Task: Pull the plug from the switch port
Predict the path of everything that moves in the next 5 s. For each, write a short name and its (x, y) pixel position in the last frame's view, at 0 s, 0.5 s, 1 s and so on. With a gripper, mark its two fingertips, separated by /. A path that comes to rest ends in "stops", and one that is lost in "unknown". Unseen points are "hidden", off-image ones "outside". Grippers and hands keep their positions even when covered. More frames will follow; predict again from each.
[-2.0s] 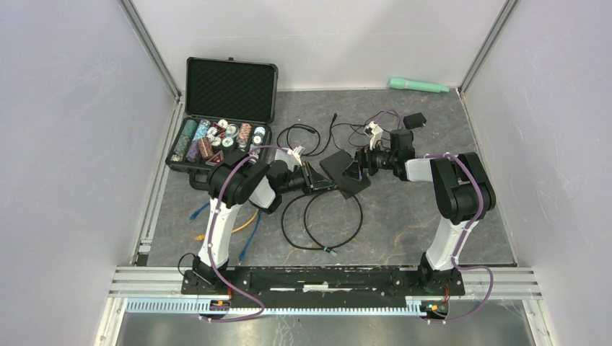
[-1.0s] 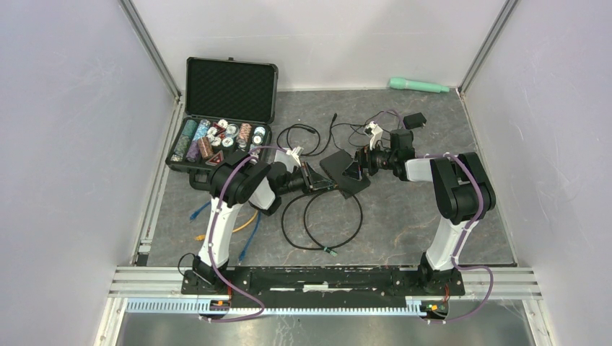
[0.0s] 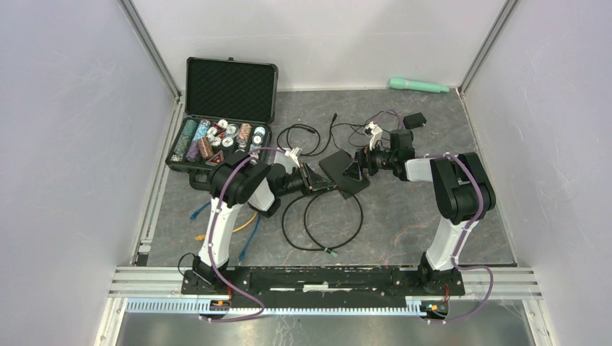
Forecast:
black network switch: (344, 174) (343, 174) (342, 175) (341, 175) (339, 176) (333, 178) (323, 183) (313, 183) (303, 180) stops
black ethernet cable with teal plugs: (322, 221) (322, 222) (321, 223) (320, 222) (318, 221) (306, 212) (290, 205) (280, 199) (273, 193) stops
robot's left gripper: (333, 185)/(334, 183) (332, 185)/(332, 184) (331, 186)/(332, 186) (330, 186)/(331, 186) (329, 185)/(330, 184) (324, 178)/(326, 177) (312, 179)/(315, 179) (305, 175)/(308, 176) (297, 176)/(299, 177) stops

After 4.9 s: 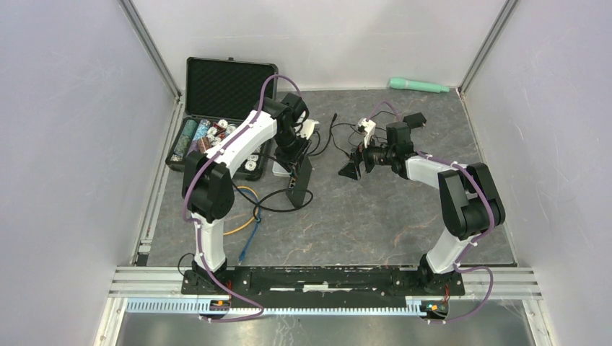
black network switch: (299, 182) (299, 184) (299, 184) (299, 184) (298, 187) (300, 190) (304, 190) (305, 191) (307, 192) (342, 203) (358, 207)
black ethernet cable with teal plugs: (273, 192) (274, 195) (274, 196) (273, 196) (266, 206) (259, 215) (258, 213) (258, 215) (258, 218) (288, 232) (302, 239)
robot's left gripper: (293, 174)/(298, 176) (291, 179)/(296, 181) (291, 177)/(295, 178) (291, 177)/(296, 179) (290, 178)/(295, 180) (291, 188)/(294, 189) (283, 182)/(292, 187) (265, 178)/(277, 185) (277, 192)/(287, 199) (329, 213)/(335, 221) (333, 204)/(340, 213)
robot's right gripper: (339, 172)/(349, 158) (339, 172)/(350, 159) (339, 174)/(350, 160) (340, 174)/(350, 161) (340, 174)/(350, 161) (340, 174)/(350, 161) (338, 178)/(348, 162) (312, 186)/(319, 165) (330, 186)/(339, 165) (354, 188)/(365, 170) (367, 191)/(379, 173)

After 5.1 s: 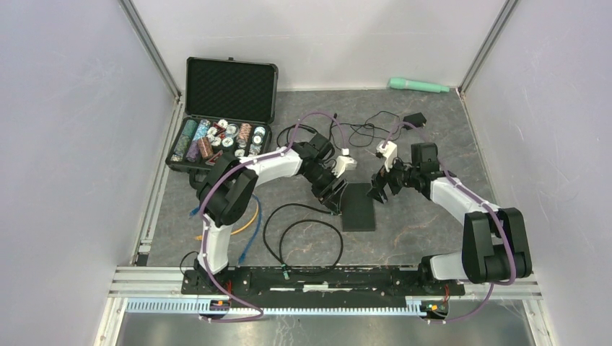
robot's left gripper: (332, 204)/(338, 213) (336, 214)/(343, 217) (337, 219)/(343, 220) (337, 219)/(343, 219) (340, 217)/(345, 218) (341, 214)/(346, 215) (336, 215)/(340, 215) stops
robot's right gripper: (367, 193)/(379, 176) (366, 201)/(378, 184) (363, 203)/(376, 188) (361, 204)/(374, 189) stops

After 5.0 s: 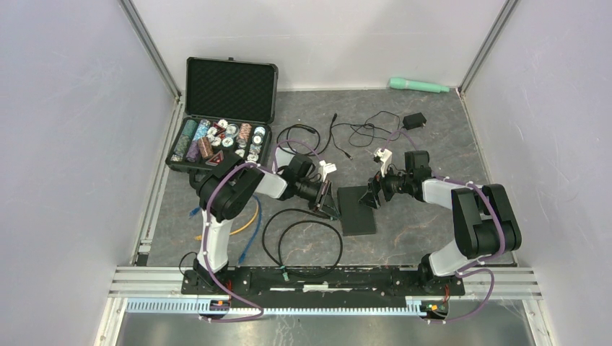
black ethernet cable with teal plugs: (302, 241) (302, 241) (298, 246) (298, 208) (297, 170) (323, 156) (357, 149) (388, 156) (410, 178) (423, 191) (423, 191)
robot's left gripper: (337, 218)/(339, 218) (336, 219)/(339, 218) (333, 219)/(335, 219) (324, 211)/(326, 211) (319, 143)/(321, 144) (334, 91)/(336, 91) (377, 75)/(379, 74) (428, 100)/(429, 100) (449, 157)/(450, 156) (431, 170)/(441, 170) (348, 145)/(367, 155)
robot's right gripper: (359, 201)/(369, 187) (359, 201)/(369, 187) (359, 201)/(369, 187) (360, 201)/(370, 187) (363, 182)/(375, 165) (367, 166)/(381, 148) (395, 156)/(414, 145) (430, 154)/(451, 149) (452, 154)/(475, 152) (450, 157)/(473, 153) (392, 169)/(409, 153)

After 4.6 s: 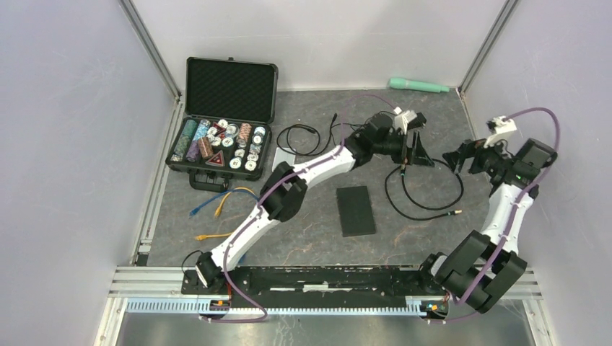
small white box: (284, 162) (284, 162) (284, 162) (284, 162) (282, 170) (292, 186) (308, 200) stops
robot's left gripper: (420, 163)/(433, 164) (308, 149)/(329, 162) (271, 163)/(294, 173) (272, 169)/(295, 174) (272, 172)/(291, 174) (280, 203)/(299, 203) (299, 212)/(319, 211) (300, 213)/(320, 211) (299, 213)/(323, 210) (288, 192)/(313, 193) (254, 127)/(282, 128)
robot's right gripper: (443, 154)/(467, 147) (370, 181)/(384, 161) (364, 187)/(377, 168) (364, 187)/(377, 168) (364, 188)/(377, 169) (366, 187)/(381, 168) (370, 186)/(385, 167) (371, 185)/(387, 167) (371, 185)/(387, 167) (376, 166)/(395, 148) (381, 140)/(405, 124)

